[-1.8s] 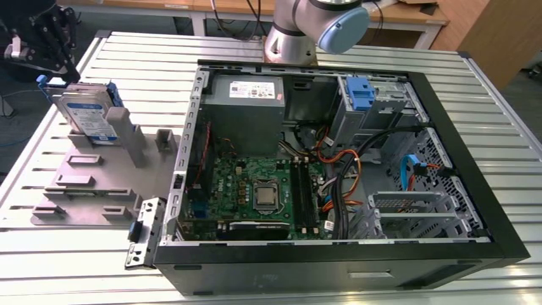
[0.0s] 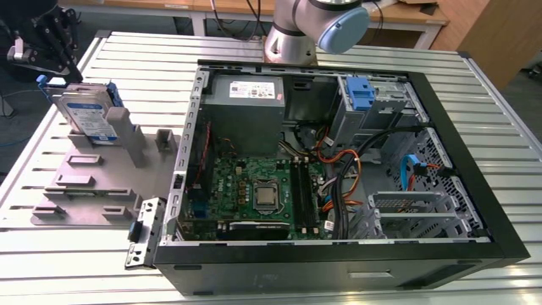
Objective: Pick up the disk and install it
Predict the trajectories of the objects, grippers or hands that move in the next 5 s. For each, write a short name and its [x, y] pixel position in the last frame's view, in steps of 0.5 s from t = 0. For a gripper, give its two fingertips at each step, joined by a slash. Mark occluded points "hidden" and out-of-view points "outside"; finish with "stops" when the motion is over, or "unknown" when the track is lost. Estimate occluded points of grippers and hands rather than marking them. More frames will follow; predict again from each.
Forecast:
gripper: [78, 82]/[78, 83] [78, 82]/[78, 83] [79, 81]/[77, 84] [81, 77]/[75, 88] [83, 73]/[72, 91] [84, 70]/[69, 93] [86, 73]/[71, 95] [88, 77]/[74, 100] [90, 81]/[77, 104] [92, 86]/[79, 108] [93, 86]/[79, 108]

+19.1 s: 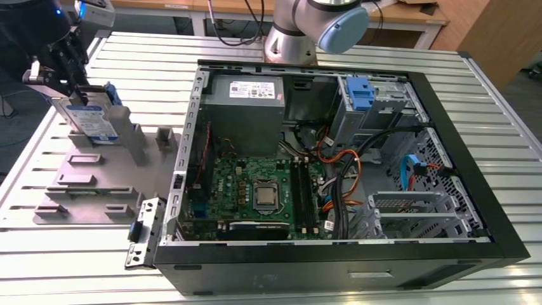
hard disk in blue caddy: [88, 114] [87, 113] [87, 112] [86, 110] [85, 109] [85, 108] [84, 107] [83, 106] [82, 104] [80, 101] [77, 95]
gripper: [88, 95]/[83, 105] [87, 93]/[82, 103] [87, 93]/[82, 103] [86, 91]/[81, 102] [85, 89]/[79, 99] [84, 86]/[78, 97] [83, 86]/[78, 97] [83, 86]/[78, 97] [83, 85]/[77, 95] [80, 80]/[74, 91] [77, 74]/[71, 84]

